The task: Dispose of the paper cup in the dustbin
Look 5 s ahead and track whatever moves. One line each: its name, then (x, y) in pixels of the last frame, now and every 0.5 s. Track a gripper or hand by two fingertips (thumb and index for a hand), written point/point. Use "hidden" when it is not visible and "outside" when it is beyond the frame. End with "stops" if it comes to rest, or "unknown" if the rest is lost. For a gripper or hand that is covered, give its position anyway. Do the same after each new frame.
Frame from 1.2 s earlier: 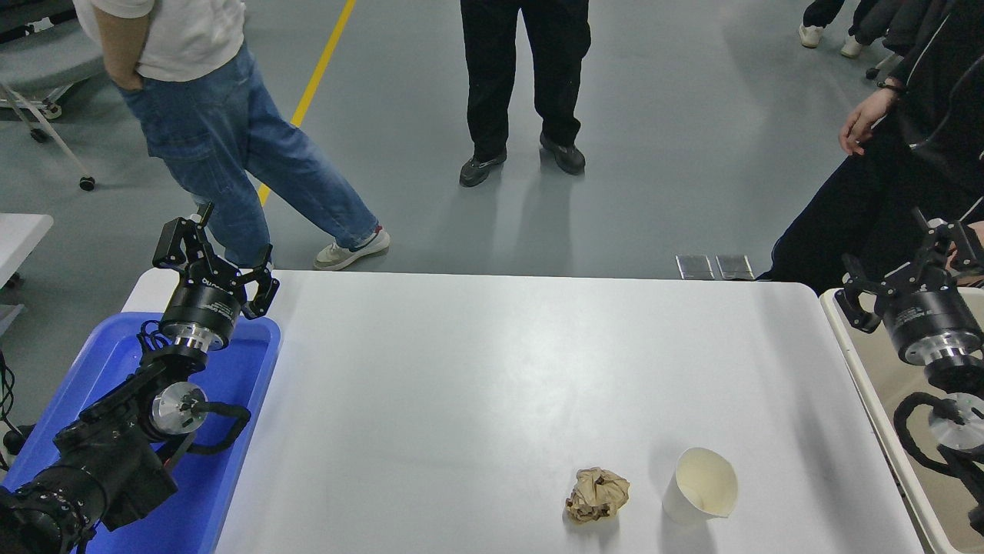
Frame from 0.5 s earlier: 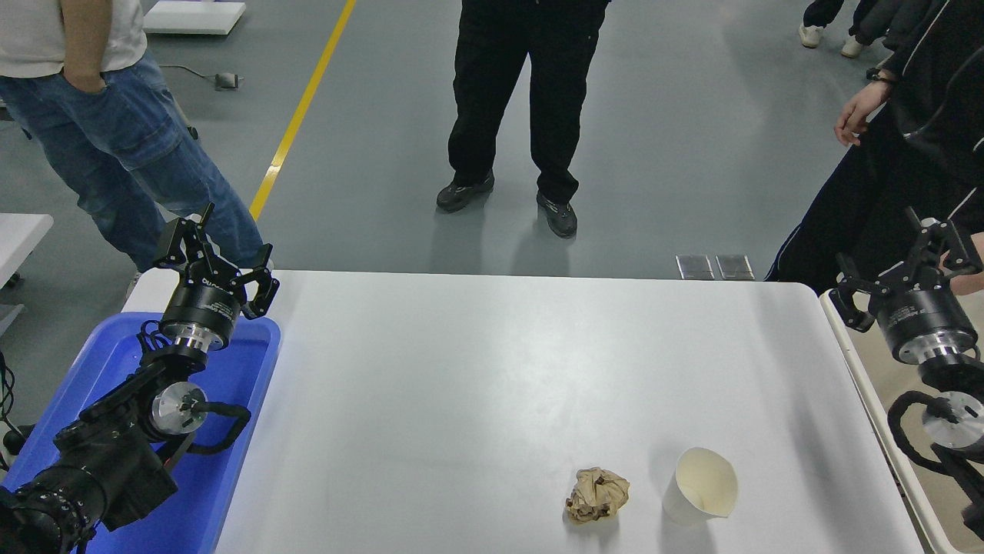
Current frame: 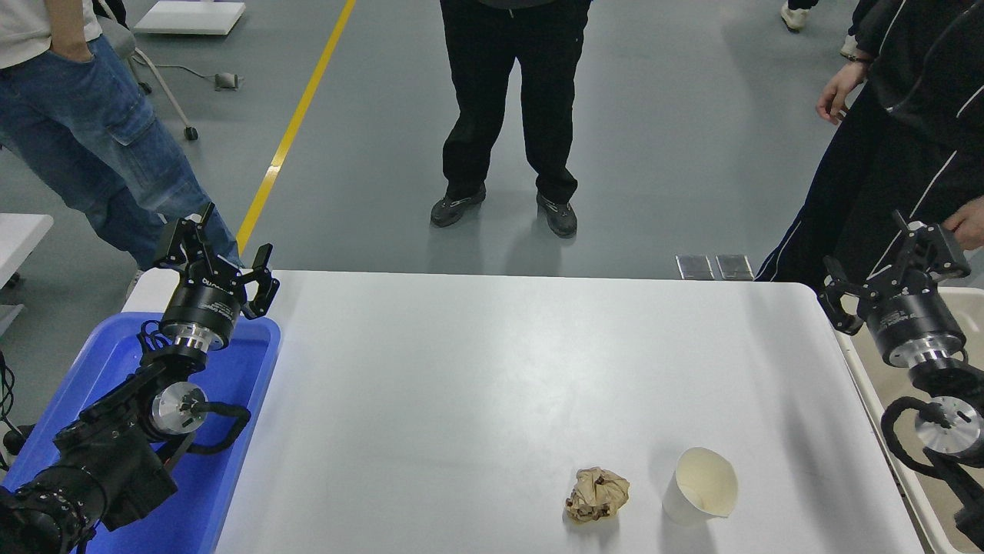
white paper cup: (701, 486) (701, 486) (701, 486) (701, 486) (701, 486) (701, 486) (701, 486) (701, 486) (708, 487) (720, 486) (719, 466)
human hand on the left: (841, 111)/(835, 123) (840, 98)/(835, 111) (838, 103)/(831, 116) (834, 99)/(828, 111) (836, 74)/(830, 91) (850, 65)/(843, 84) (855, 71)/(849, 89) stops
human hand on the right: (942, 228)/(949, 246) (928, 214)/(938, 222) (915, 202)/(920, 215) (898, 183)/(895, 198) (895, 101)/(889, 128) (881, 56)/(886, 84) (864, 64)/(879, 84) stops
robot's right gripper: (901, 209)/(835, 250) (898, 211)/(832, 252) (858, 203)/(825, 258) (814, 197)/(837, 240) (753, 277)/(797, 286) (721, 417)/(765, 401) (713, 451)/(755, 428) (712, 479)/(754, 456) (723, 485)/(726, 483) (727, 477)/(727, 477) (725, 462)/(725, 462)

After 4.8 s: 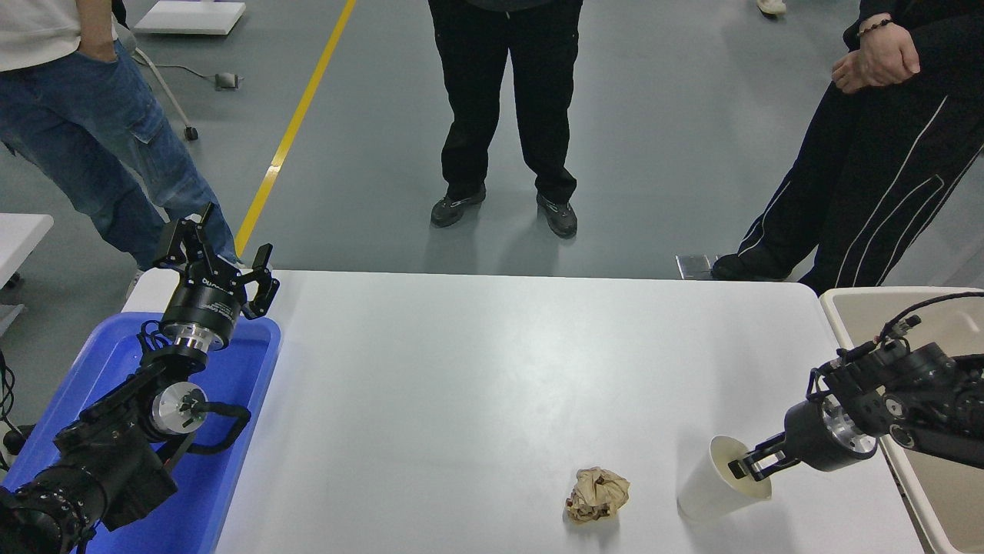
white paper cup: (723, 480) (724, 396) (746, 266) (807, 203) (947, 182) hidden hidden (972, 411) (969, 414) hidden hidden
robot's right gripper: (728, 473)/(728, 473) (724, 423)/(724, 423) (750, 266)/(750, 266) (814, 197)/(814, 197) (982, 187)/(982, 187) outside outside outside outside outside outside/(966, 222)

